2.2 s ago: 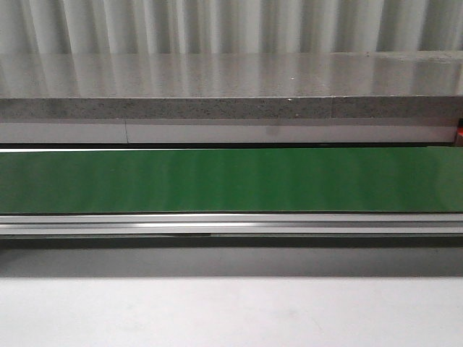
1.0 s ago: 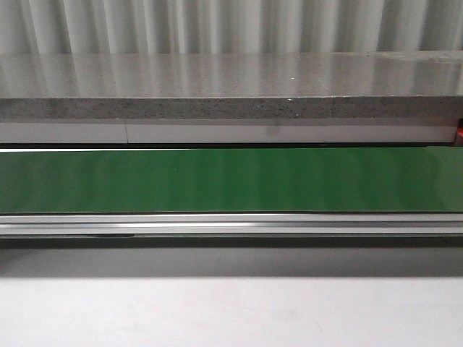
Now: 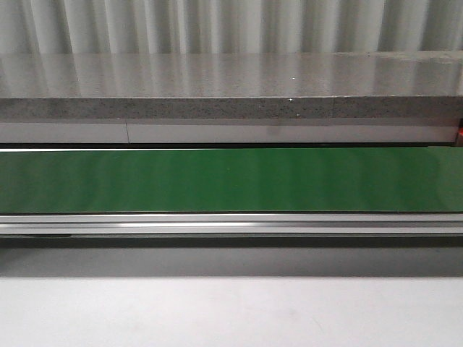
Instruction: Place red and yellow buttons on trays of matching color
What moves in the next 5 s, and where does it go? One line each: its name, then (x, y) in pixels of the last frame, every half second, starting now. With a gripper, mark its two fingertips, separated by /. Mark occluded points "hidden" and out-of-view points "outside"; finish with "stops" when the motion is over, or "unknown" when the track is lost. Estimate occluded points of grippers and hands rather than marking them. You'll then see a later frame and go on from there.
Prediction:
red mushroom push button: hidden hidden hidden hidden hidden hidden (3, 153) (29, 152) (54, 151) (83, 151) (114, 151)

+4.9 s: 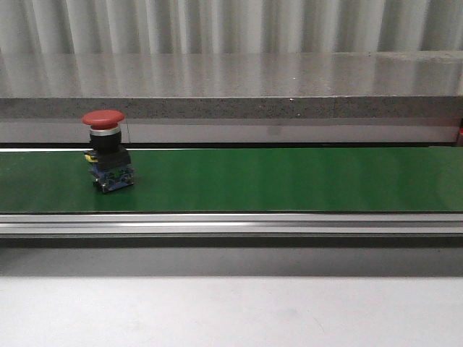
red mushroom push button: (108, 151) (137, 151) (167, 151) (197, 151) (226, 150) (256, 150) (286, 150) (316, 150) (345, 150) (398, 109) hidden
yellow mushroom push button: hidden hidden hidden hidden (3, 153) (23, 153) (48, 153) (77, 152) (106, 152) (135, 151) (165, 151)
robot's right gripper: outside outside outside outside outside outside outside (400, 56)/(450, 60) (357, 127)/(401, 125) (353, 132)/(380, 130) outside

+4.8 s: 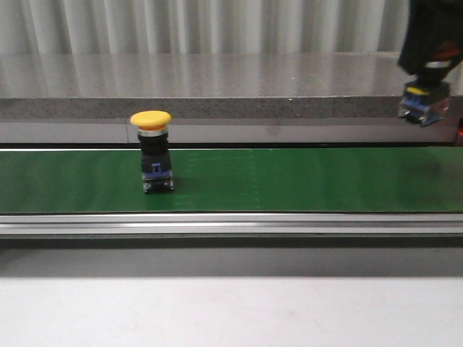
yellow mushroom push button: (153, 151) (183, 151) (213, 151) (243, 150) (273, 150) (302, 150) (333, 150) (364, 149) (396, 149) (421, 149) hidden
robot's right gripper: (419, 70)/(447, 71) outside outside outside outside outside outside outside (413, 93)/outside (417, 134)/(447, 133) (455, 88)/outside

